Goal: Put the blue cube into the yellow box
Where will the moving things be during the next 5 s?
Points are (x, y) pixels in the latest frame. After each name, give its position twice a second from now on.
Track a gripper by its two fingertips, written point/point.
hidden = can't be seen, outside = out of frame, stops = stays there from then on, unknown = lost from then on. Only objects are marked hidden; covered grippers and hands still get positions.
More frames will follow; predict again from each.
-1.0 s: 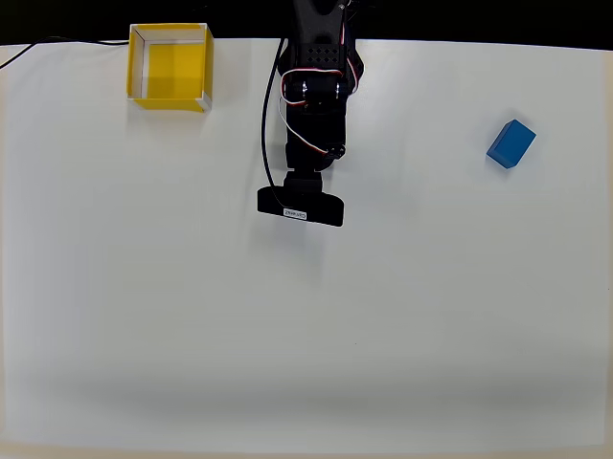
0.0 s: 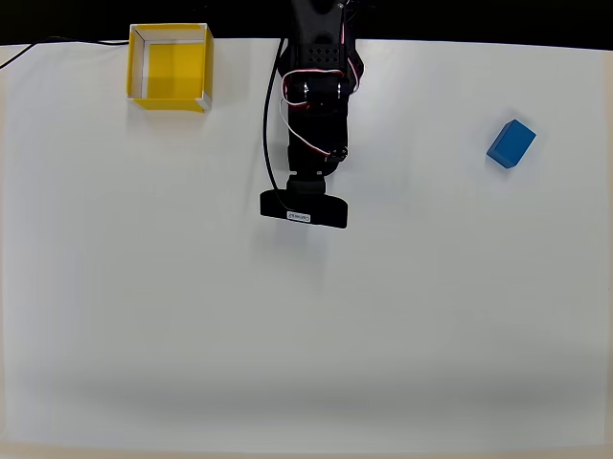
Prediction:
blue cube: (511, 143) (511, 143) (511, 143) (511, 143) (511, 143) (511, 143) (510, 143) (506, 140) hidden (379, 272) (219, 269)
gripper: (313, 177)/(319, 177) (367, 197)/(423, 198) (451, 170)/(503, 182) (487, 127)/(550, 147) (495, 130)/(554, 156) (489, 129)/(539, 155) (487, 133)/(521, 146) (482, 138)/(503, 144) (480, 174)/(504, 174) (369, 268)/(395, 277) (212, 258)/(232, 277)

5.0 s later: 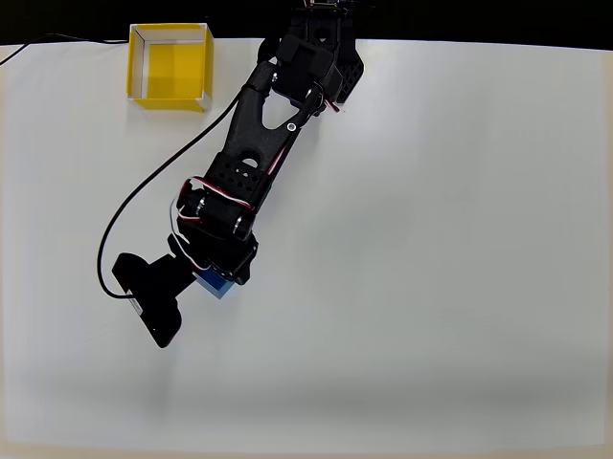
blue cube: (219, 269) (103, 182) (90, 83) (116, 57) (136, 61) (156, 65) (162, 72) (158, 80) stops
gripper: (212, 258)/(232, 277) (99, 170)/(113, 194) (89, 73)/(96, 99) (117, 46)/(120, 72) (140, 55)/(142, 79) (154, 55)/(155, 80) (173, 55)/(175, 79) (161, 50)/(161, 96) (167, 41)/(173, 77) (136, 76)/(143, 102) (175, 211)/(184, 217)

